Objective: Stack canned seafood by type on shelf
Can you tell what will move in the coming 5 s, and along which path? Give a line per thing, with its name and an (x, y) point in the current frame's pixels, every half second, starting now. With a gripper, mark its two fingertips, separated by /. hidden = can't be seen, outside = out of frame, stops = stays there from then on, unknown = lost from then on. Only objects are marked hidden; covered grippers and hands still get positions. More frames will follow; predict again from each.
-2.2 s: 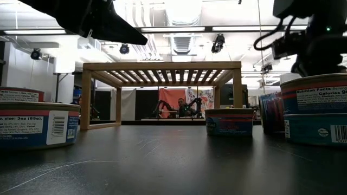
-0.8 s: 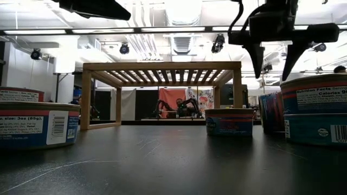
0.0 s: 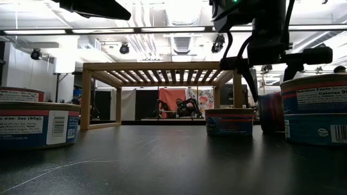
blue and pink seafood can: (275, 113) (272, 112) (272, 113) (272, 94) (251, 65) (217, 27) (195, 35) (189, 51) (190, 56) stops
left gripper: (131, 15)/(128, 19) (131, 15)/(128, 20) (131, 15)/(128, 20) (131, 16)/(128, 20) (132, 13)/(130, 17) (135, 6)/(133, 11) (136, 5)/(134, 10) (136, 6)/(133, 10) (136, 6)/(133, 11) (135, 7)/(133, 11) (129, 18)/(127, 22)
right gripper: (256, 102)/(284, 102) (253, 109)/(278, 113) (253, 110)/(278, 113) (253, 91)/(273, 92) (239, 58)/(252, 62) (214, 18)/(222, 28) (193, 25)/(201, 34) (186, 43)/(195, 49) (185, 46)/(197, 50) (187, 39)/(195, 49) (197, 33)/(199, 42)

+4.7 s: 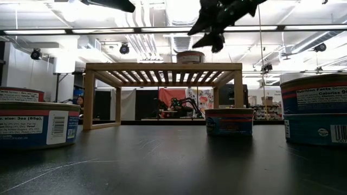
left gripper: (135, 7)/(133, 12) (125, 25)/(123, 28) (121, 32)/(118, 36) (122, 30)/(119, 34) (124, 33)/(121, 37) (137, 30)/(135, 35) (133, 38)/(131, 43) (135, 37)/(133, 43) (135, 36)/(134, 41) (136, 33)/(134, 39) (137, 31)/(135, 36)
right gripper: (188, 34)/(192, 47) (203, 32)/(204, 38) (202, 28)/(203, 33) (198, 41)/(200, 44) (197, 38)/(198, 42) (195, 30)/(196, 34) (192, 26)/(194, 30) (202, 42)/(204, 46) (202, 47)/(204, 51) (200, 50)/(202, 53) (198, 52)/(199, 55)

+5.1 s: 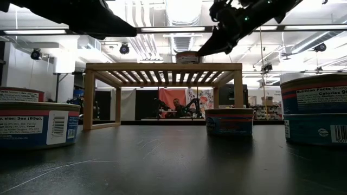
blue and pink seafood can: (189, 58) (189, 59) (189, 61) (189, 63) stops
right gripper: (197, 53)/(199, 56) (194, 54)/(196, 57) (192, 56)/(194, 58) (193, 56)/(195, 59) (193, 52)/(195, 55) (186, 49)/(188, 51) (179, 56)/(181, 58) (183, 61)/(185, 63) (185, 61)/(188, 63) (185, 54)/(188, 57) (187, 57)/(189, 59)

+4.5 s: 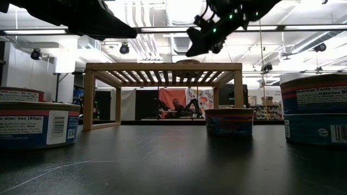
blue and pink seafood can: (28, 126) (28, 126) (28, 126) (28, 126) (28, 126) (28, 126) (28, 126) (28, 126) (28, 126) (28, 126) (41, 125)
left gripper: (137, 32)/(136, 37) (137, 33)/(136, 38) (138, 33)/(136, 39) (138, 34)/(136, 39) (138, 34)/(136, 39) (138, 30)/(136, 36) (137, 30)/(135, 36) (99, 53)/(97, 57) (53, 53)/(50, 57) (20, 79)/(22, 79) (25, 94)/(30, 92)
right gripper: (185, 54)/(188, 57) (187, 57)/(189, 59) (188, 59)/(191, 61) (190, 61)/(192, 64) (190, 63)/(192, 65) (195, 51)/(197, 54) (203, 40)/(205, 43) (207, 39)/(209, 42) (205, 30)/(208, 35) (189, 33)/(192, 39) (176, 44)/(179, 51)

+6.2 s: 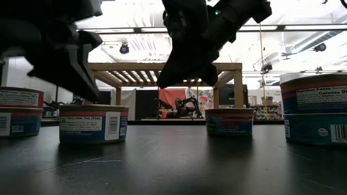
blue and pink seafood can: (93, 124) (92, 124) (92, 124) (90, 124) (89, 124) (81, 118) (73, 108) (82, 108) (90, 108) (115, 101) (145, 86)
left gripper: (96, 101)/(99, 97) (84, 102)/(88, 99) (72, 104)/(77, 101) (62, 105)/(67, 102) (60, 105)/(65, 102) (55, 111)/(61, 108) (52, 119)/(58, 115) (65, 117)/(72, 113) (79, 115)/(85, 110) (84, 108)/(91, 103) (90, 95)/(97, 89)
right gripper: (157, 83)/(162, 88) (145, 87)/(151, 93) (134, 91)/(140, 99) (123, 94)/(133, 105) (117, 91)/(136, 110) (112, 83)/(134, 107) (105, 80)/(128, 102) (98, 91)/(123, 104) (91, 101)/(118, 107) (115, 96)/(135, 99) (148, 81)/(158, 84)

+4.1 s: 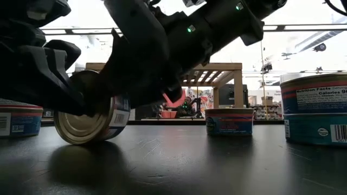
blue and pink seafood can: (92, 108) (121, 99) (152, 78) (179, 43) (189, 29) (182, 33) (172, 32) (163, 31) (152, 28) (153, 28) (147, 12)
left gripper: (81, 114)/(88, 110) (85, 106)/(92, 101) (93, 90)/(100, 83) (105, 49)/(111, 42) (110, 14)/(116, 9) outside (135, 6)/(139, 23) (142, 18)/(144, 42) (155, 22)/(149, 42) (154, 23)/(148, 40) (148, 5)/(144, 22)
right gripper: (90, 103)/(117, 107) (122, 94)/(139, 97) (155, 73)/(165, 77) (185, 36)/(192, 46) (195, 18)/(203, 35) (188, 22)/(196, 39) (179, 23)/(187, 41) (171, 24)/(179, 42) (160, 21)/(171, 42) (161, 16)/(173, 41) (173, 4)/(174, 24)

